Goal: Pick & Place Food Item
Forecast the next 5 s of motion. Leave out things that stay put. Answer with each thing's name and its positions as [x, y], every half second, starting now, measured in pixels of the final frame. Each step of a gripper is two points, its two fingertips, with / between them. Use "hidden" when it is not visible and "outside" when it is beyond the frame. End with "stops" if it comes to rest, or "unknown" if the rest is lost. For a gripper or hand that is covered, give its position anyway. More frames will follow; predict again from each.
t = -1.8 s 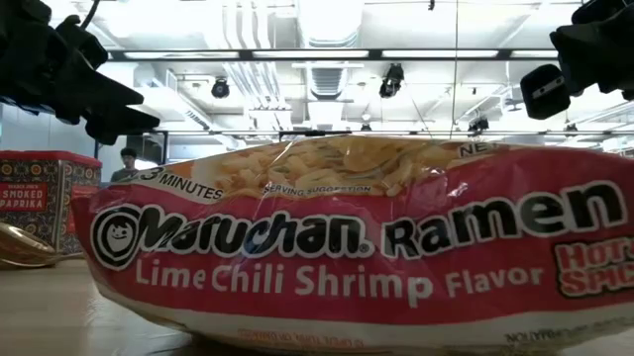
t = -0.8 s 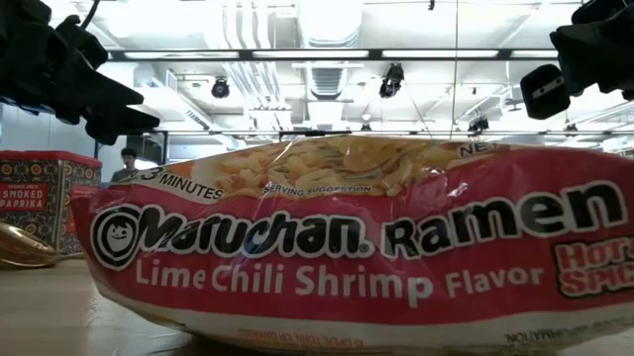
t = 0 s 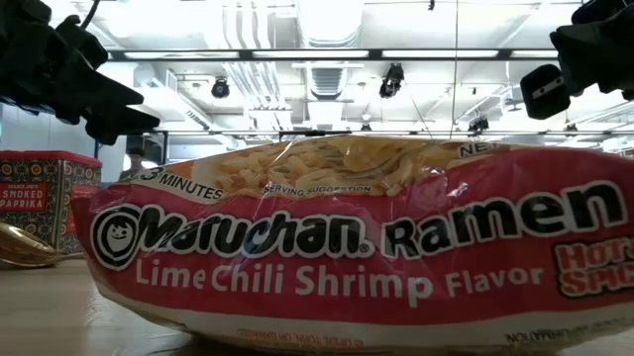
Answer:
robot's left gripper: [158, 124]/[142, 103] [158, 124]/[142, 103] [163, 109]/[146, 94] [170, 21]/outside [206, 38]/outside [214, 21]/outside [200, 35]/outside [214, 33]/outside [206, 74]/[241, 15] [203, 72]/[240, 8] [225, 67]/outside
robot's right gripper: [557, 37]/[554, 39] [557, 32]/[554, 34] outside outside outside outside outside outside outside outside outside

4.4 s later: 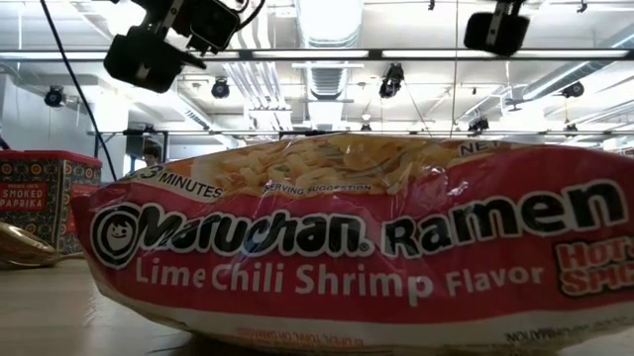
robot's left gripper: [201, 69]/[237, 5] [225, 55]/outside [243, 58]/outside [248, 64]/outside [252, 114]/[295, 20] [241, 213]/[293, 130] [233, 237]/[276, 164] [236, 244]/[265, 186] [255, 237]/[271, 210] [256, 237]/[272, 210] [259, 241]/[263, 233]
robot's right gripper: outside outside [495, 6]/[495, 8] [500, 10]/[495, 28] [499, 4]/[490, 42] outside/[499, 34] outside/[500, 34] outside/[500, 34] outside/[500, 33] outside/[501, 33] outside/[500, 28]

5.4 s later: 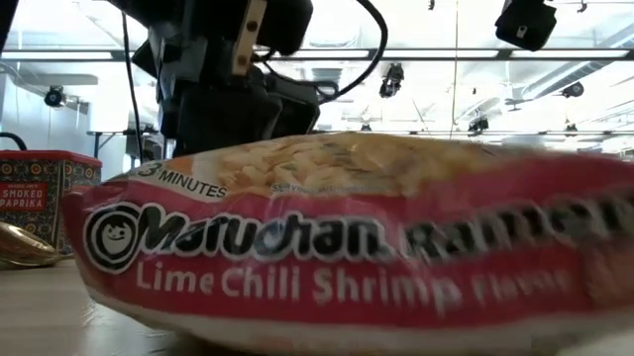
Maruchan ramen packet: [372, 243] [354, 185] [346, 203] [353, 193] [341, 147] [324, 93] [291, 67] [243, 93] [194, 118] [174, 132] [172, 141]
robot's left gripper: [256, 217]/[256, 216] [284, 52]/[284, 52] [273, 85]/[273, 85] [287, 99]/[287, 99] outside outside [272, 1]/[272, 1] [214, 44]/[214, 44] [187, 75]/[187, 75] [178, 90]/[178, 90] [177, 102]/[177, 102]
robot's right gripper: outside/[501, 25] outside/[504, 24] outside/[504, 24] outside/[504, 24] outside/[504, 24] outside/[504, 24] outside/[504, 24] outside/[498, 29] outside/[492, 35] [498, 1]/[492, 36] [496, 7]/[491, 42]

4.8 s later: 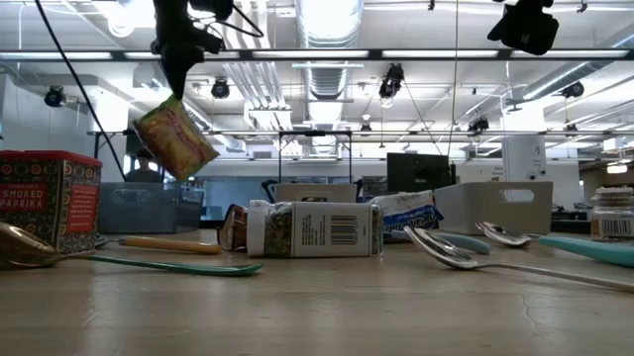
Maruchan ramen packet: [175, 138] [167, 144] [152, 168] [158, 180] [160, 176] [162, 180] [158, 191] [160, 194] stops
robot's left gripper: [178, 98]/[178, 98] [178, 108]/[178, 108] [167, 131]/[167, 131] [167, 141]/[167, 141] [183, 139]/[183, 139] [185, 144]/[185, 144] [183, 155]/[183, 155] [187, 159]/[187, 159] [191, 162]/[191, 162] [185, 169]/[185, 169] [195, 162]/[187, 169]
robot's right gripper: [496, 4]/[491, 39] [496, 8]/[492, 42] [497, 8]/[492, 42] [496, 8]/[493, 42] [498, 15]/[495, 49] [499, 20]/[497, 54] [494, 3]/[491, 39] stops

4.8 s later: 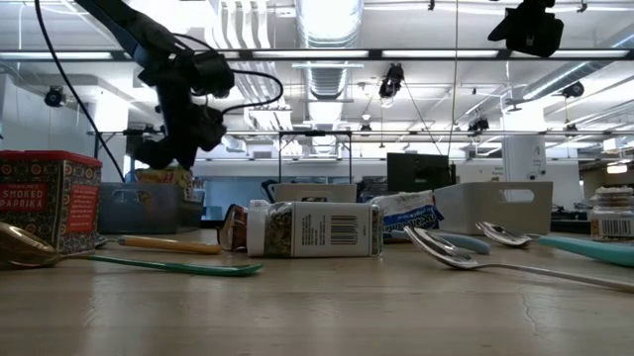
robot's left gripper: [193, 164]/[189, 168] [195, 158]/[182, 170] [193, 143]/[186, 158] [184, 149]/[185, 157] [170, 125]/[163, 117] [141, 82]/[106, 62] [101, 111]/[58, 90] [102, 135]/[28, 110] [93, 156]/[11, 138] [86, 180]/[2, 169] [78, 187]/[30, 182]
robot's right gripper: [493, 3]/[492, 39] [493, 3]/[492, 39] [493, 3]/[492, 39] outside/[486, 33] outside/[484, 32] outside/[476, 24] outside/[468, 14] stops

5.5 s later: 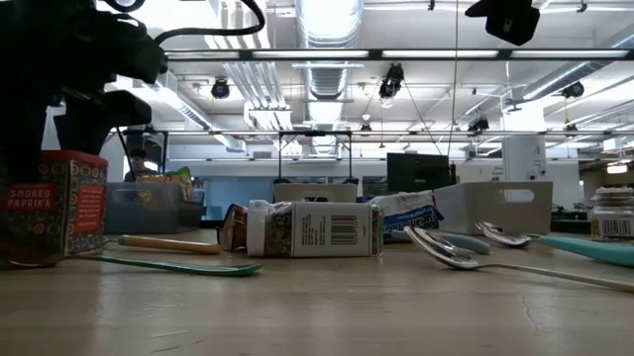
smoked paprika tin: [52, 204] [105, 157] [213, 100] [261, 108] [295, 132] [301, 160] [298, 182] [295, 190] [292, 205] stops
robot's left gripper: [80, 183]/[34, 178] [119, 130]/[85, 118] [225, 85]/[218, 73] [261, 101]/[263, 94] [295, 123]/[295, 118] [299, 152]/[299, 148] [298, 174]/[297, 171] [298, 182]/[296, 179] [290, 195]/[288, 193] stops
robot's right gripper: outside/[468, 14] outside/[468, 14] outside/[466, 15] outside/[457, 14] outside/[458, 15] outside/[457, 22] outside/[451, 28] stops

